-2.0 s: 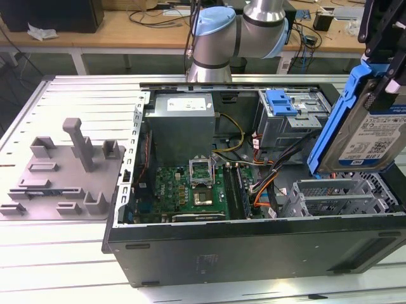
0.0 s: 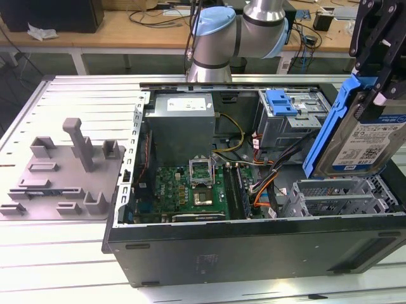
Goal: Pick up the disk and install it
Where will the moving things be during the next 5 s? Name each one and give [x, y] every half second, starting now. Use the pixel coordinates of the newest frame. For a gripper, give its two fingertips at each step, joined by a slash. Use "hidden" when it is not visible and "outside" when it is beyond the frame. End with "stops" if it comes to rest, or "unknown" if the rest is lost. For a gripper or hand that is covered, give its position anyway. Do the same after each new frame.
hard disk in blue caddy: [363, 129] [363, 129] [363, 130] [362, 130] [361, 132] [361, 133] [360, 134] [360, 135] stops
gripper: [352, 102]/[364, 117] [352, 102]/[363, 117] [352, 103]/[363, 118] [351, 105]/[362, 120] [350, 106]/[361, 121] [350, 107]/[361, 122] [350, 108]/[362, 124] [349, 110]/[361, 125] [349, 111]/[360, 126] stops

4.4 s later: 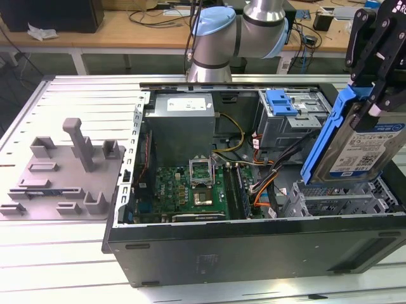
hard disk in blue caddy: [358, 137] [358, 138] [358, 138] [358, 139] [357, 140] [357, 141] [356, 142] [356, 143] stops
gripper: [348, 111]/[359, 126] [348, 112]/[359, 127] [348, 113]/[358, 128] [347, 114]/[358, 129] [347, 115]/[357, 130] [346, 115]/[356, 130] [346, 116]/[356, 131] [345, 117]/[356, 132] stops

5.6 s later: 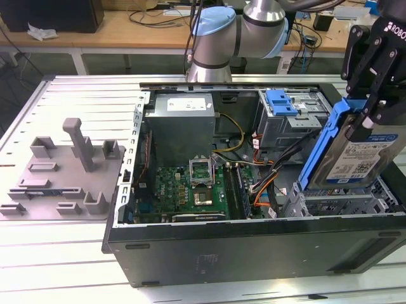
hard disk in blue caddy: [355, 146] [354, 148] [354, 149] [354, 151] [354, 152] [353, 153] [353, 154] [353, 156] [353, 157] [353, 157] [355, 154]
gripper: [344, 122]/[354, 137] [344, 123]/[354, 138] [344, 125]/[354, 140] [344, 126]/[354, 141] [344, 127]/[354, 143] [344, 129]/[353, 144] [344, 130]/[353, 145] [344, 131]/[354, 147] stops

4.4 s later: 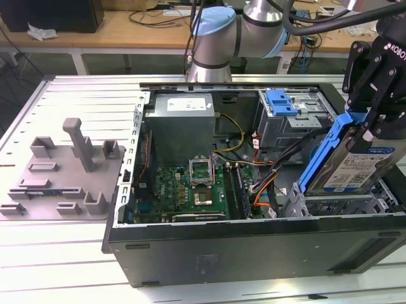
hard disk in blue caddy: [353, 158] [355, 155] [357, 152] [359, 149] [361, 146] [363, 143] stops
gripper: [345, 133]/[355, 148] [346, 133]/[355, 148] [346, 132]/[356, 148] [349, 127]/[359, 143] [353, 120]/[363, 135] [354, 117]/[365, 132] [354, 117]/[365, 132] [355, 117]/[365, 132] [352, 117]/[363, 132] stops

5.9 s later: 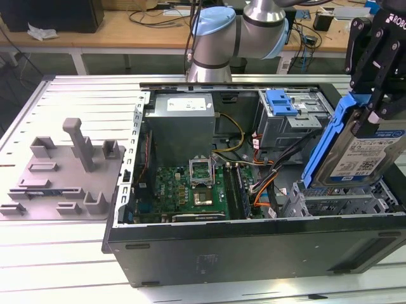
gripper: [350, 117]/[361, 132] [349, 117]/[359, 132] [349, 117]/[360, 133] [349, 118]/[360, 134] [349, 119]/[360, 134] [349, 120]/[360, 135] [348, 121]/[359, 136] [348, 122]/[359, 137] [347, 123]/[358, 138] stops

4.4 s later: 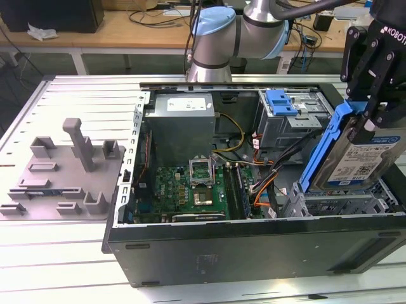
hard disk in blue caddy: [357, 148] [356, 148] [355, 149] [354, 150] [353, 151] [353, 152] [352, 154] [351, 156] [350, 158] [349, 159] [348, 160]
gripper: [347, 123]/[357, 139] [346, 124]/[356, 139] [345, 125]/[355, 140] [344, 126]/[354, 141] [344, 127]/[354, 142] [343, 128]/[353, 144] [342, 130]/[352, 146] [341, 132]/[351, 147] [340, 134]/[350, 149] stops

